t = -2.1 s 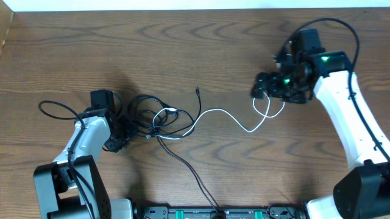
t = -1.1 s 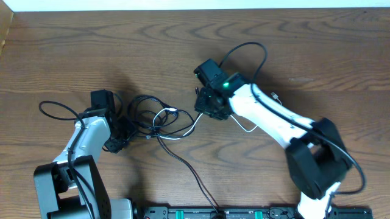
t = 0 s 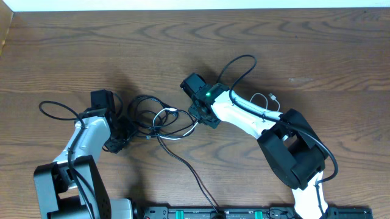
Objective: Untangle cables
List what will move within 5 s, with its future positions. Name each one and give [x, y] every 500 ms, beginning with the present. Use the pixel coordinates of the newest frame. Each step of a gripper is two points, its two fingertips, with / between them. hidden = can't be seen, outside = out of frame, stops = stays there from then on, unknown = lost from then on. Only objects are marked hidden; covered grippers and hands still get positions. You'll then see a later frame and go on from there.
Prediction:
white cable: [221, 117] [221, 117] [236, 112] [260, 106] [283, 99] [284, 99] [280, 99] [269, 96] [262, 97] [269, 97] [290, 98]
robot's right gripper: [203, 116]/[204, 117] [213, 109]/[213, 109] [222, 90]/[222, 90] [272, 76]/[272, 76] [308, 82]/[308, 82] [313, 80]/[313, 80] [294, 84]/[323, 90] [277, 94]/[307, 100] [267, 106]/[288, 112] [276, 108]/[276, 108] [311, 96]/[311, 96]

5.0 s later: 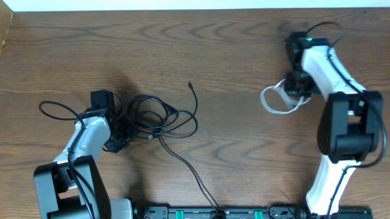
white cable: [286, 99] [341, 96] [362, 106] [356, 86] [355, 72] stops
robot's left gripper: [123, 144]/[134, 134] [123, 143]/[134, 133] [123, 142]/[134, 132] [123, 142]/[134, 132] [122, 140]/[133, 130] [130, 134]/[131, 133] stops
robot's right gripper: [307, 97]/[307, 97] [367, 104]/[370, 106] [362, 100]/[385, 122] [341, 81]/[364, 97] [334, 75]/[360, 88] [316, 80]/[338, 97] [260, 98]/[284, 102] [199, 136]/[220, 122] [186, 197]/[201, 174] [204, 199]/[204, 199] [198, 154]/[198, 154]

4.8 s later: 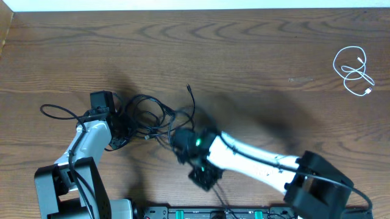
black cable bundle: [161, 125] [169, 116] [168, 113] [170, 116] [177, 115] [183, 115] [185, 118] [185, 121] [184, 124] stops
robot's left gripper: [131, 134]/[133, 131] [131, 134]/[133, 131] [131, 134]/[134, 131] [131, 133]/[134, 131] [148, 127]/[149, 127] [161, 121]/[162, 121] [163, 135]/[164, 134] [150, 144]/[163, 135] [142, 137]/[154, 129] stops
robot's right gripper: [207, 184]/[207, 184] [196, 108]/[196, 108] [200, 105]/[200, 105] [192, 118]/[211, 104] [189, 117]/[213, 101] [191, 104]/[215, 94] [188, 99]/[210, 90] [184, 100]/[205, 91] [170, 107]/[186, 99] [175, 120]/[185, 111] [169, 127]/[172, 119]

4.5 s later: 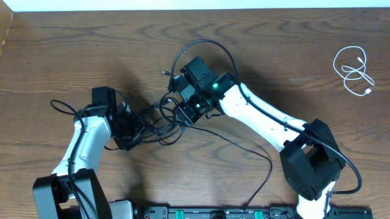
black cable bundle: [183, 125] [183, 125] [183, 125] [183, 125] [183, 125] [183, 125] [181, 122] [181, 119] [186, 122] [189, 130] [192, 138]
robot's right gripper: [175, 120]/[185, 111] [169, 127]/[172, 119] [170, 125]/[171, 118] [170, 124]/[171, 117] [173, 126]/[174, 120] [170, 124]/[172, 117] [168, 123]/[169, 118] [165, 114]/[165, 114] [164, 115]/[164, 115] [166, 125]/[166, 125] [163, 130]/[163, 130]

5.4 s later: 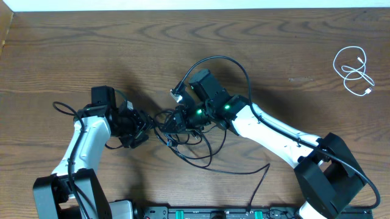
black cable bundle: [194, 144] [194, 147] [194, 150] [197, 154] [197, 155] [196, 156] [196, 156] [196, 158] [196, 160] [195, 163] [190, 158]
robot's left gripper: [149, 136]/[159, 124] [155, 133]/[163, 121] [159, 128]/[160, 126] [159, 128]/[160, 127] [159, 129]/[160, 128] [157, 133]/[157, 132] [156, 137]/[159, 132] [156, 138]/[161, 132] [160, 138]/[164, 133] [159, 137]/[163, 133] [159, 136]/[159, 135]
robot's right gripper: [163, 130]/[163, 130] [163, 131]/[163, 131] [167, 135]/[167, 135] [168, 138]/[174, 137] [170, 147]/[174, 146] [165, 150]/[170, 149] [167, 151]/[172, 149] [164, 154]/[166, 153] [162, 158]/[162, 158] [155, 153]/[155, 153] [151, 134]/[151, 134]

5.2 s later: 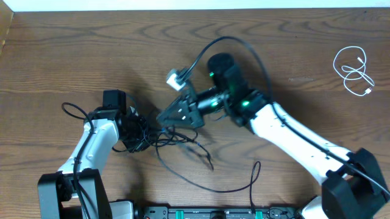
black cable bundle: [188, 153] [212, 136] [222, 135] [220, 133] [218, 134] [216, 135] [215, 136] [211, 134] [211, 127] [225, 116] [235, 126]
robot's left gripper: [156, 138]/[157, 137] [154, 143]/[154, 142] [172, 135]/[177, 125] [180, 135]/[183, 122] [176, 126]/[179, 112] [176, 119]/[177, 104] [186, 114]/[188, 107] [170, 134]/[170, 133] [150, 150]/[150, 149] [124, 158]/[124, 157] [110, 165]/[110, 164]
robot's right gripper: [162, 118]/[162, 118] [195, 101]/[195, 101] [203, 102]/[203, 102] [200, 101]/[200, 101] [196, 107]/[196, 107] [196, 108]/[196, 108] [196, 108]/[196, 108] [200, 103]/[200, 103] [226, 84]/[226, 84] [267, 74]/[267, 74] [302, 90]/[302, 90]

